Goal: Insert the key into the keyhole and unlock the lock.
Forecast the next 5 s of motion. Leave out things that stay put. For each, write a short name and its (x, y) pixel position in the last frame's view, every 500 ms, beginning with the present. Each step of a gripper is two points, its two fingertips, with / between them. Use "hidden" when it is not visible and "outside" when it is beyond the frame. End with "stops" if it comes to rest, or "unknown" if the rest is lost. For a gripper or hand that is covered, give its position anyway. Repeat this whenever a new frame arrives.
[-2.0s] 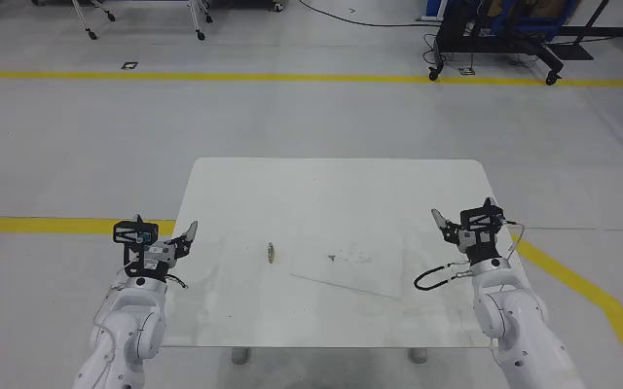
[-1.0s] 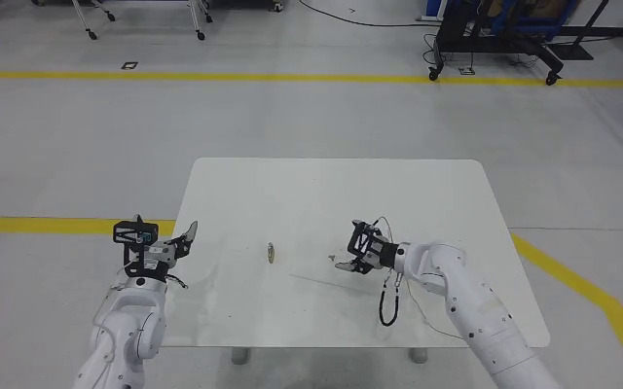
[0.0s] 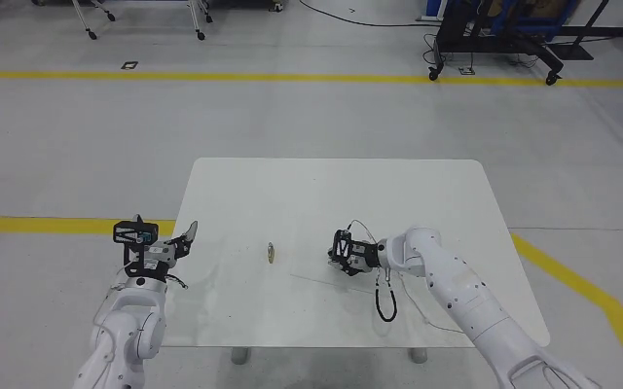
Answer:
small silver key: (332, 258) (331, 258) (335, 250) (336, 245) (331, 239) (327, 232) (328, 220) (330, 216) (335, 210) (344, 204) (323, 221)
robot's left gripper: (140, 216)/(203, 223) (140, 216)/(203, 223) (140, 216)/(203, 223) (140, 216)/(203, 223) (140, 216)/(203, 223) (144, 214)/(200, 220) (227, 215)/(274, 233) (228, 200)/(278, 225) (284, 220)/(293, 218) (296, 224)/(302, 218) (302, 226)/(303, 218)
robot's right gripper: (329, 265)/(330, 255) (329, 259)/(329, 259) (336, 246)/(336, 245) (329, 243)/(329, 242) (327, 232)/(327, 232) (327, 232)/(327, 232) (331, 215)/(332, 215) (334, 211)/(334, 211) (345, 201)/(345, 201) (348, 199)/(348, 198) (326, 214)/(326, 214)

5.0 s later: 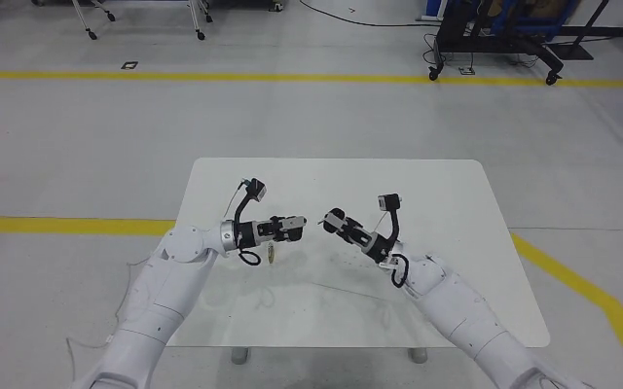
small silver key: (323, 221) (314, 224) (313, 224) (311, 225) (313, 233) (317, 244) (318, 251) (318, 257) (318, 256) (317, 256) (343, 241)
robot's left gripper: (302, 226)/(303, 218) (309, 221)/(311, 218) (311, 222)/(312, 221) (311, 221)/(311, 221) (310, 222)/(310, 222) (315, 243)/(315, 243) (317, 255)/(317, 255) (317, 255)/(317, 255) (318, 257)/(318, 257) (317, 251)/(317, 251) (301, 236)/(311, 234)
robot's right gripper: (326, 214)/(326, 214) (315, 218)/(315, 218) (312, 218)/(312, 218) (310, 220)/(310, 220) (325, 220)/(316, 221) (333, 233)/(329, 231) (327, 244)/(328, 241) (321, 253)/(322, 251) (319, 255)/(320, 253) (319, 255)/(319, 255) (337, 243)/(337, 243)

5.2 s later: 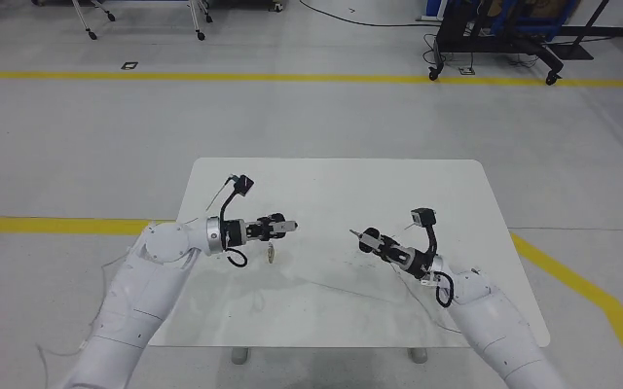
small silver key: (355, 233) (378, 219) (378, 219) (378, 219) (378, 219) (378, 219) (378, 219) (369, 209) (359, 202) (350, 202) (343, 204)
brass padlock: (271, 253) (271, 253) (271, 253) (271, 253) (273, 250) (277, 241) (281, 233) (301, 224) (312, 217) (308, 211) (306, 208)
robot's left gripper: (287, 224)/(295, 224) (234, 229)/(280, 255) (245, 240)/(287, 264) (262, 244)/(279, 253) (274, 248)/(275, 248) (281, 241)/(281, 241) (282, 224)/(283, 224) (309, 228)/(309, 228) (319, 211)/(319, 210) (314, 206)/(314, 205) (311, 200)/(311, 200)
robot's right gripper: (360, 235)/(360, 235) (382, 221)/(382, 221) (382, 221)/(382, 221) (382, 221)/(382, 221) (382, 221)/(382, 221) (382, 221)/(382, 221) (382, 221)/(382, 221) (360, 221)/(360, 221) (367, 203)/(367, 203) (359, 204)/(359, 204) (348, 205)/(348, 205)

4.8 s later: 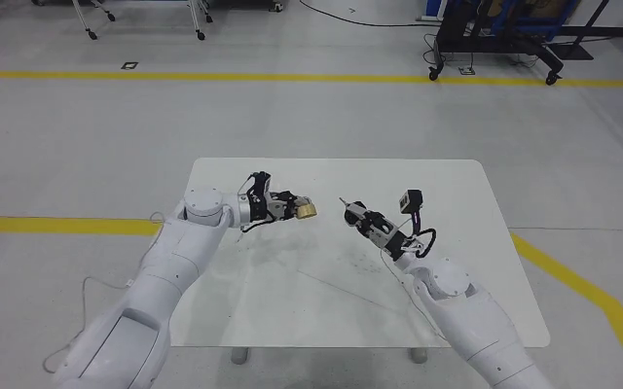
small silver key: (345, 202) (339, 206) (328, 212) (321, 214) (322, 213) (323, 213) (322, 212) (319, 211) stops
brass padlock: (305, 208) (308, 205) (308, 197) (311, 201) (315, 203) (317, 204) (317, 203) (314, 201) stops
robot's left gripper: (312, 201)/(312, 201) (314, 199)/(314, 199) (313, 189)/(313, 189) (315, 193)/(315, 193) (317, 195)/(317, 195) (321, 199)/(321, 198) (320, 196)/(320, 196) (320, 196)/(320, 195) (317, 189)/(317, 189) stops
robot's right gripper: (348, 204)/(348, 205) (340, 210)/(340, 210) (332, 213)/(332, 213) (323, 215)/(323, 216) (325, 214)/(325, 214) (325, 209)/(325, 209) (327, 202)/(327, 217) (332, 199)/(331, 225) (338, 200)/(324, 224) (319, 207)/(313, 219) (317, 212)/(317, 212)

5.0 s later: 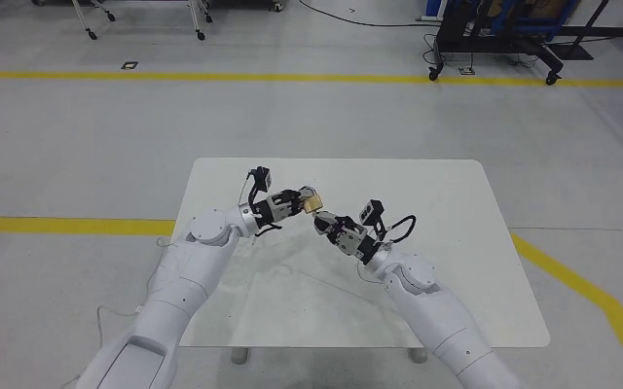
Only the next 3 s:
small silver key: (315, 211) (324, 210) (325, 210) (323, 213) (329, 246) (337, 261) (337, 262)
brass padlock: (311, 199) (316, 201) (317, 201) (316, 203) (324, 234) (334, 249) (337, 249)
robot's left gripper: (317, 190)/(317, 190) (322, 194)/(322, 194) (321, 191)/(321, 191) (314, 188)/(314, 188) (322, 215)/(323, 215) (335, 246)/(340, 245) (303, 218)/(340, 208)
robot's right gripper: (317, 212)/(317, 212) (327, 207)/(326, 207) (326, 207)/(326, 208) (333, 193)/(321, 214) (383, 193)/(369, 226) (395, 192)/(388, 223) (395, 192)/(388, 223)

